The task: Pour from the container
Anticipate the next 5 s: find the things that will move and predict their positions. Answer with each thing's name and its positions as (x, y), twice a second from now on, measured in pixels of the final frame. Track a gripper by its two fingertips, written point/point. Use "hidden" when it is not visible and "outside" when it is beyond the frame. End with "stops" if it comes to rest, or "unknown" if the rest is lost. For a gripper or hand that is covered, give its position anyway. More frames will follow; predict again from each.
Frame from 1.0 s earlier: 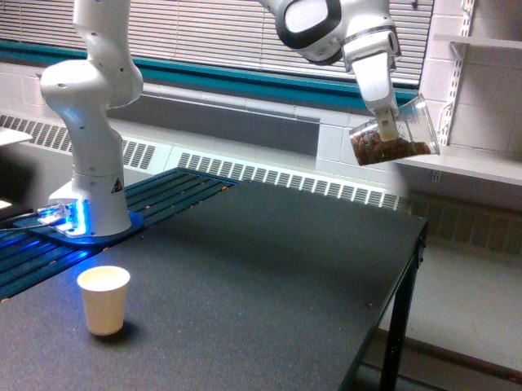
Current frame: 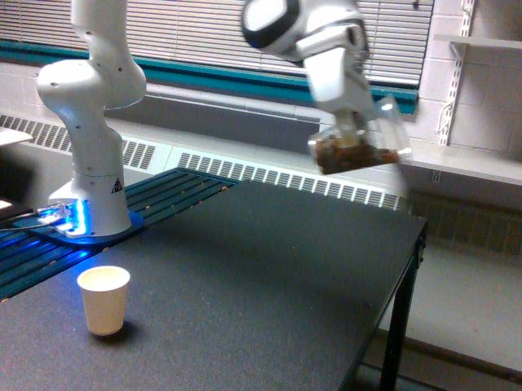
clear plastic container: (360, 138) (242, 141) (102, 147) (48, 163) (30, 183) (16, 199) (24, 207) (33, 213) (45, 213) stops
brown almonds: (349, 157) (224, 153) (88, 159) (37, 176) (20, 193) (8, 209) (16, 216) (25, 221) (37, 221) (45, 223) (43, 225)
gripper: (355, 149)/(356, 150) (244, 147)/(247, 148) (99, 152)/(105, 154) (33, 171)/(40, 173) (7, 186)/(13, 187) outside outside/(1, 206) (10, 213)/(14, 214) (27, 215)/(31, 216) (46, 214)/(49, 214) (34, 213)/(37, 213)

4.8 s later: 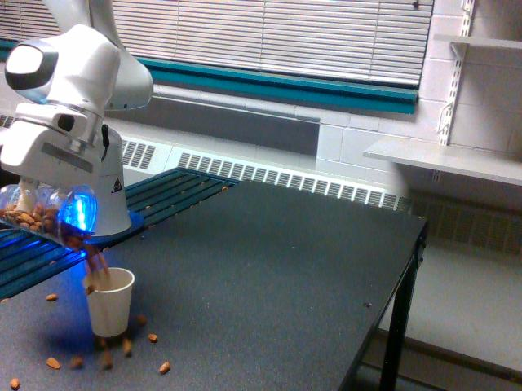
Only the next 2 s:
clear plastic container: (47, 212) (47, 209) (63, 207) (56, 203) (50, 200)
brown almonds: (46, 226) (39, 223) (55, 220) (51, 219) (47, 218)
gripper: (40, 213)/(43, 214) (37, 210)/(41, 211) (56, 208)/(59, 209) (52, 203)/(55, 204) (43, 198)/(46, 200)

